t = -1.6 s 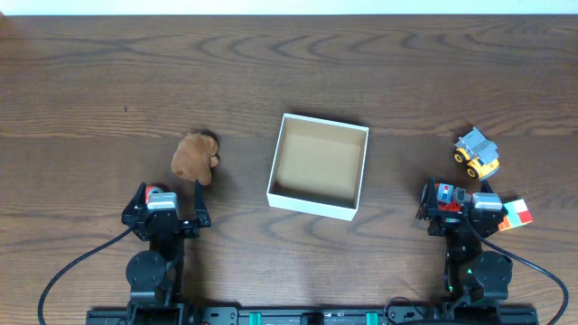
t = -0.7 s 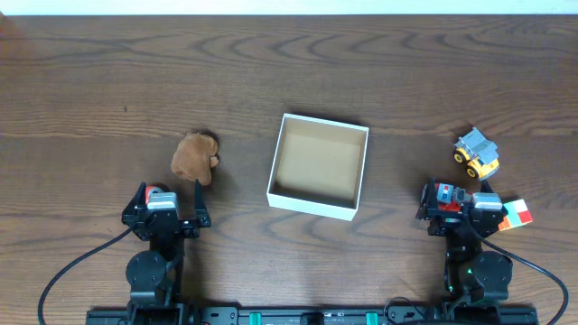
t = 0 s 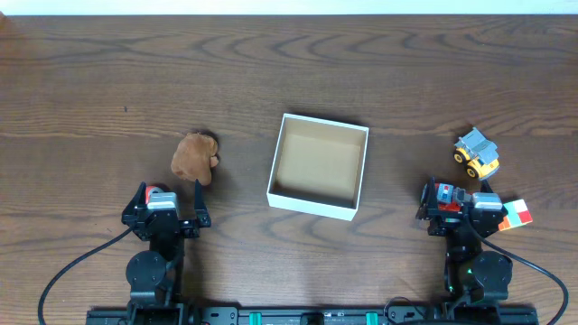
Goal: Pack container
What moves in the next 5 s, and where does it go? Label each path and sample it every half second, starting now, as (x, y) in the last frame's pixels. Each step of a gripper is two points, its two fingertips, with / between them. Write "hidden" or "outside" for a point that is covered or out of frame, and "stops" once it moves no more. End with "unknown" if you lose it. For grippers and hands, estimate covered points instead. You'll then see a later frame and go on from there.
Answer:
left gripper: (143, 183)/(198, 181) (134, 185)/(193, 183) (125, 187)/(189, 184) (137, 177)/(195, 177) (147, 170)/(201, 172) stops
right gripper: (430, 180)/(485, 181) (426, 176)/(483, 180) (422, 173)/(481, 178) (417, 169)/(444, 163) (390, 163)/(393, 149) (369, 151)/(370, 138) (360, 137)/(361, 125) (356, 134)/(357, 122) (363, 136)/(362, 124) (404, 146)/(407, 124) (443, 166)/(455, 137)

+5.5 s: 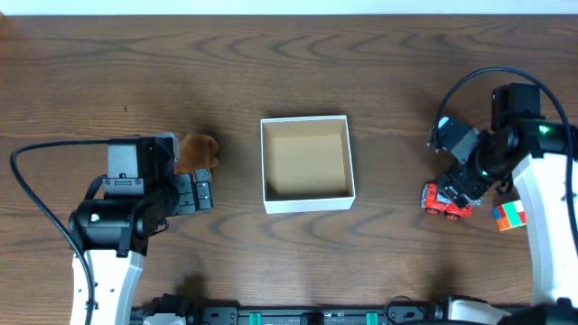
red toy fire truck: (449, 200) (449, 200) (449, 200) (451, 203) (449, 204) (437, 187) (417, 162) (398, 137) (355, 123) (328, 156) (326, 164)
right gripper: (449, 199)/(472, 176) (461, 217)/(470, 181) (455, 226)/(459, 182) (449, 224)/(453, 188) (446, 213)/(456, 191) (435, 198)/(444, 174) (418, 177)/(425, 148) (401, 156)/(405, 123) (358, 149)/(359, 116) (318, 168)/(338, 152) (310, 166)/(339, 163)

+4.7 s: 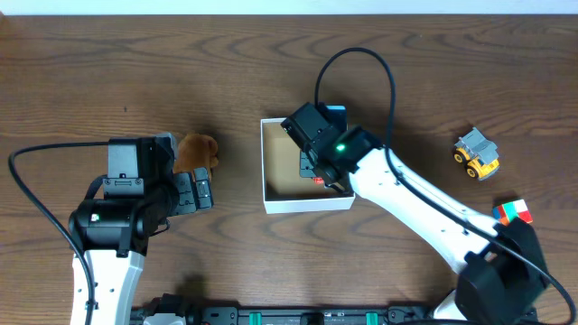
yellow and grey toy dump truck: (477, 154) (477, 154) (477, 154) (477, 154) hidden hidden (477, 154) (469, 148) (449, 132) (429, 115) (370, 111)
right gripper: (309, 168)/(338, 163) (310, 164)/(339, 162) (301, 160)/(341, 161) (294, 153)/(340, 155) (349, 121)/(388, 120) (419, 114)/(451, 109) (471, 138)/(500, 130) (460, 143)/(484, 132) (445, 134)/(460, 115) (429, 125)/(435, 98) (372, 127)/(375, 96)

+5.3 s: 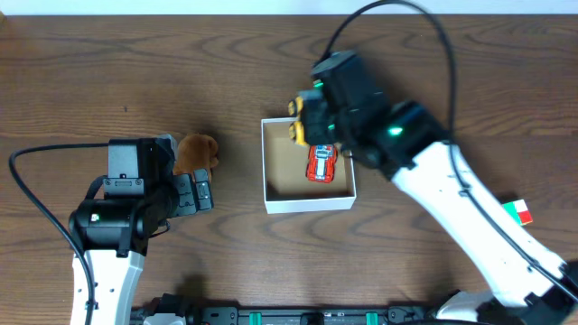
yellow and grey toy dump truck: (308, 119) (294, 154) (295, 161) (292, 160) (291, 160) (291, 160) (291, 160) (291, 160) (291, 160) (291, 160) hidden
right gripper: (307, 137)/(314, 107) (282, 154)/(307, 152) (280, 157)/(310, 159) (279, 150)/(310, 153) (283, 150)/(303, 149) (277, 161)/(288, 157) (260, 179)/(270, 175) (258, 179)/(268, 174) (265, 172)/(275, 168) (265, 175)/(275, 171) (274, 175)/(284, 172)

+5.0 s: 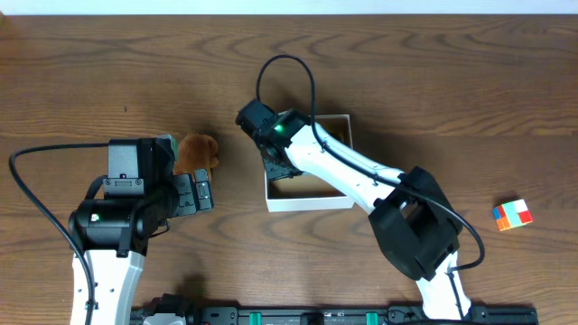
right gripper: (275, 175)/(285, 172) (277, 166)/(290, 163) (273, 161)/(288, 159) (279, 156)/(293, 157) (283, 156)/(297, 157) (302, 164)/(314, 162) (323, 178)/(334, 176) (331, 178)/(342, 178) (328, 177)/(340, 177) (328, 175)/(341, 175) (337, 169)/(350, 171)

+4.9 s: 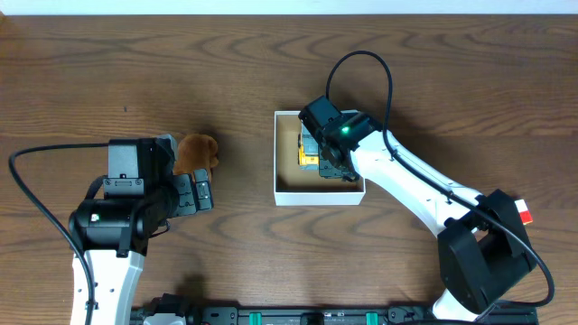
right gripper: (330, 173)/(342, 173) (364, 152)/(383, 161) (399, 131)/(424, 148) (433, 110)/(465, 135) (506, 141)/(542, 202) (501, 172)/(530, 225) (498, 190)/(521, 232) (498, 193)/(517, 225) (466, 165)/(477, 195) (395, 131)/(394, 161) (350, 142)/(352, 172)

